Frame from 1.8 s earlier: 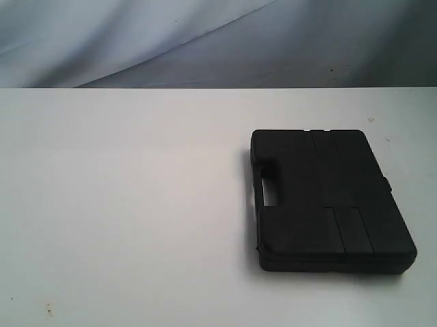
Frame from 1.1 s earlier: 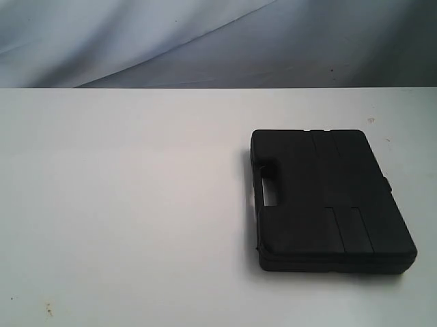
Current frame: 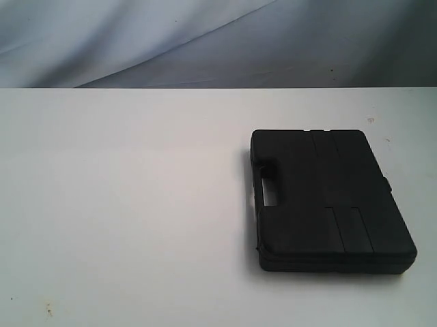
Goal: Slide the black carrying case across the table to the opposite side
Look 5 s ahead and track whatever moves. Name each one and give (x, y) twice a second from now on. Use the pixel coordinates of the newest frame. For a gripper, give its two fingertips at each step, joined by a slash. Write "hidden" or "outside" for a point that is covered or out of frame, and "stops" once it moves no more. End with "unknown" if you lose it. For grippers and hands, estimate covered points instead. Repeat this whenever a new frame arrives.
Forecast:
black carrying case: (327, 202) (327, 202) (327, 202) (327, 202) (327, 202) (327, 202) (327, 202) (327, 202) (327, 202) (323, 204) (303, 206)
robot's right gripper: outside outside (413, 86)/(413, 86) (295, 116)/(295, 116) (265, 140)/(265, 140) (261, 168)/(262, 168) (247, 181)/(265, 182) (245, 189)/(262, 190) (249, 194)/(258, 194) (247, 194)/(256, 195) (232, 193)/(241, 195)

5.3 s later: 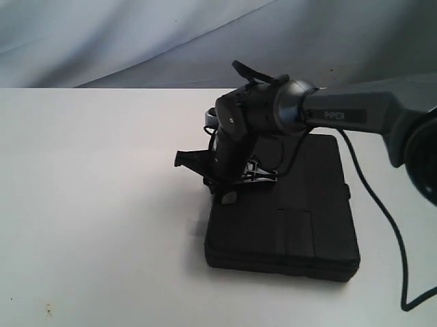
black carrying case: (283, 206) (245, 197) (237, 194) stops
robot's right gripper: (210, 190)/(218, 192) (172, 187)/(181, 188) (169, 185)/(178, 186) (167, 185)/(179, 187) (163, 179)/(180, 183) (165, 150)/(185, 153) (191, 146)/(191, 146) (224, 161)/(224, 161) (283, 171)/(283, 171) (352, 193)/(352, 193) (412, 217)/(412, 217)

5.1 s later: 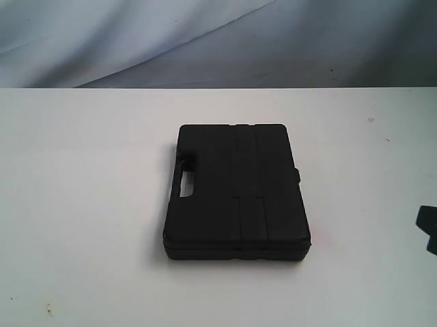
robot's right gripper: (425, 218)/(425, 218) outside outside outside stops

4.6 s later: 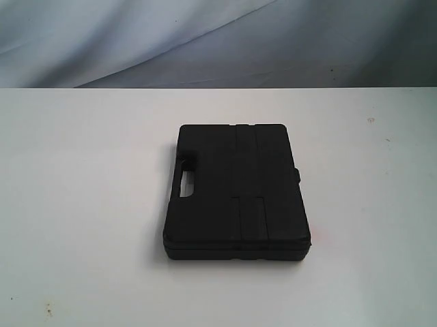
black carrying case: (236, 194) (236, 194) (236, 194) (236, 194) (236, 194) (236, 194) (236, 194) (236, 194) (236, 194) (235, 195) (224, 196)
robot's left gripper: outside outside (58, 70)/(58, 70) (148, 107)/(148, 107) (176, 145)/(176, 145) (177, 169)/(177, 169) (172, 158)/(188, 159) (173, 172)/(189, 173) (175, 187)/(191, 187) (180, 189)/(190, 190) (177, 188)/(185, 188)

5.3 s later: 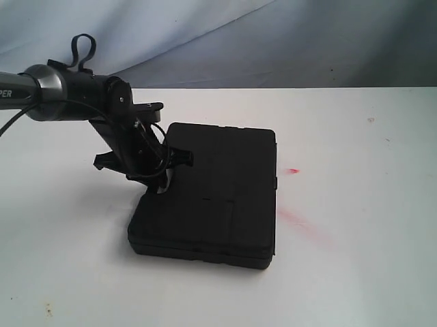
black carrying case: (211, 196) (193, 193) (172, 190) (150, 188) (130, 186) (119, 185) stops
robot's left gripper: (159, 188)/(167, 188) (146, 186)/(154, 186) (108, 184)/(116, 184) (89, 185)/(98, 184) (84, 185)/(92, 184) (71, 185)/(79, 184) (71, 185)/(79, 184) (58, 188)/(86, 185) (56, 181)/(84, 178) (43, 163)/(74, 159) (38, 148)/(40, 148)

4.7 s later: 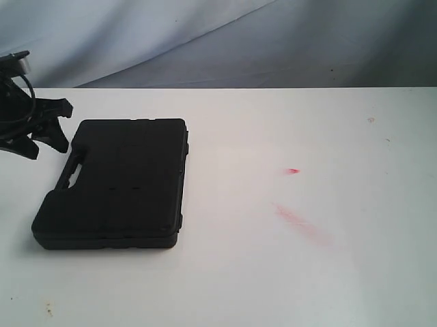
robot's left gripper: (40, 155)/(70, 150) (29, 151)/(29, 151) (14, 180)/(14, 180) outside outside outside outside outside outside outside outside

